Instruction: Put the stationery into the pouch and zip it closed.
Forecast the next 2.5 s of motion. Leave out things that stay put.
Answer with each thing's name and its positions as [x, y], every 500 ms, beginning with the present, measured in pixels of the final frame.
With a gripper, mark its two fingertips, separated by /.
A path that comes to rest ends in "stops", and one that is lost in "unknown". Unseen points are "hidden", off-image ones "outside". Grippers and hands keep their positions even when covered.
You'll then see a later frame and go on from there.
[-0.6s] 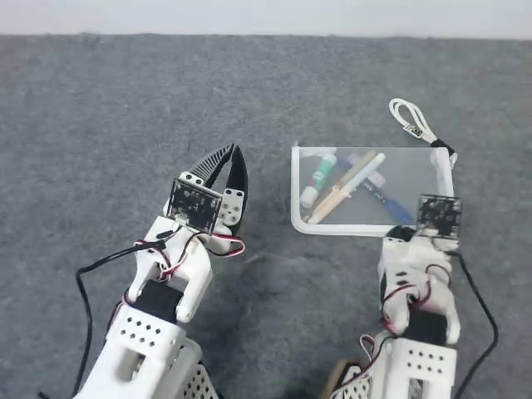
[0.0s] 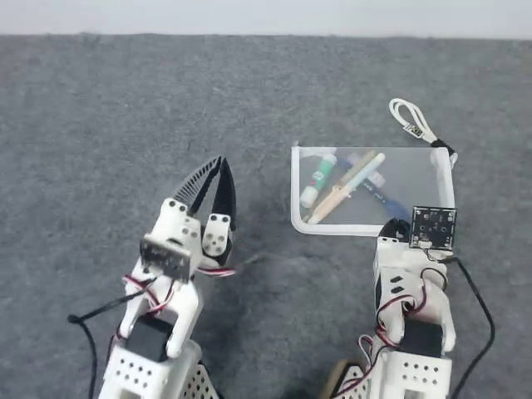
left gripper: [221, 155]/[225, 157] [220, 191]/[224, 192] [218, 226]/[222, 228] [217, 255]/[221, 256] stops
right gripper: [402, 219]/[408, 220] [393, 236]/[398, 237] [383, 253]/[388, 254] [374, 271]/[379, 271] stops

